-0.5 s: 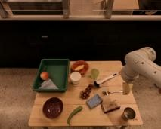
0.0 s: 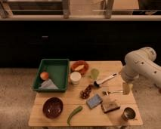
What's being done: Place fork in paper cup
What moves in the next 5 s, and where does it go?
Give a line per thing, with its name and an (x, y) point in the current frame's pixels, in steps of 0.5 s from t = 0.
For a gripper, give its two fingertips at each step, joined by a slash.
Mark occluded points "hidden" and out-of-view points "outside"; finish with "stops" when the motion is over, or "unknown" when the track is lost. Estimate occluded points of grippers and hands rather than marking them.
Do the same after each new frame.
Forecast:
robot's right gripper: (124, 92)/(120, 74) (124, 92)/(120, 74) (124, 92)/(120, 74) (122, 91)/(116, 73) (121, 90)/(114, 73) (120, 88)/(113, 71) (120, 87)/(112, 70) (120, 85)/(111, 69) (120, 84)/(111, 69) (119, 88)/(111, 71) (118, 90)/(113, 74)

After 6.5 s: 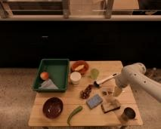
metal fork: (113, 92) (113, 92) (113, 92) (113, 92) (113, 92) (113, 92) (113, 91) (110, 89) (108, 87) (105, 85) (102, 83)
robot's right gripper: (114, 94)/(114, 78) (114, 95)/(114, 80) (114, 96)/(114, 82) (113, 97)/(113, 82) (112, 94)/(112, 86) (113, 90)/(113, 89) (113, 90)/(113, 89) (113, 90)/(113, 89) (114, 89)/(114, 88) (111, 83)/(111, 82) (107, 80)/(107, 79)

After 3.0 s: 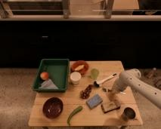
metal fork: (113, 91) (110, 89) (108, 87) (105, 85) (102, 83) (99, 80) (96, 78) (93, 76) (90, 74) (87, 72) (84, 70)
robot's right gripper: (113, 90)/(113, 89) (113, 90)/(113, 89) (114, 89)/(114, 88) (111, 83)/(111, 82) (107, 80)/(107, 79) (102, 78)/(101, 77) (95, 76)/(95, 75) (92, 75)/(92, 74) (88, 73)/(88, 73) (86, 71)/(85, 71) (82, 71)/(81, 70)

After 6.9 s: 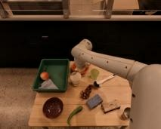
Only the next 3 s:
metal fork: (81, 69) (79, 70) (77, 71) stops
robot's right gripper: (79, 70)/(78, 69) (78, 71)/(77, 70) (74, 73)/(74, 72) (74, 74)/(73, 73) (74, 75)/(74, 74) (74, 75)/(73, 74) (77, 79)/(71, 71)

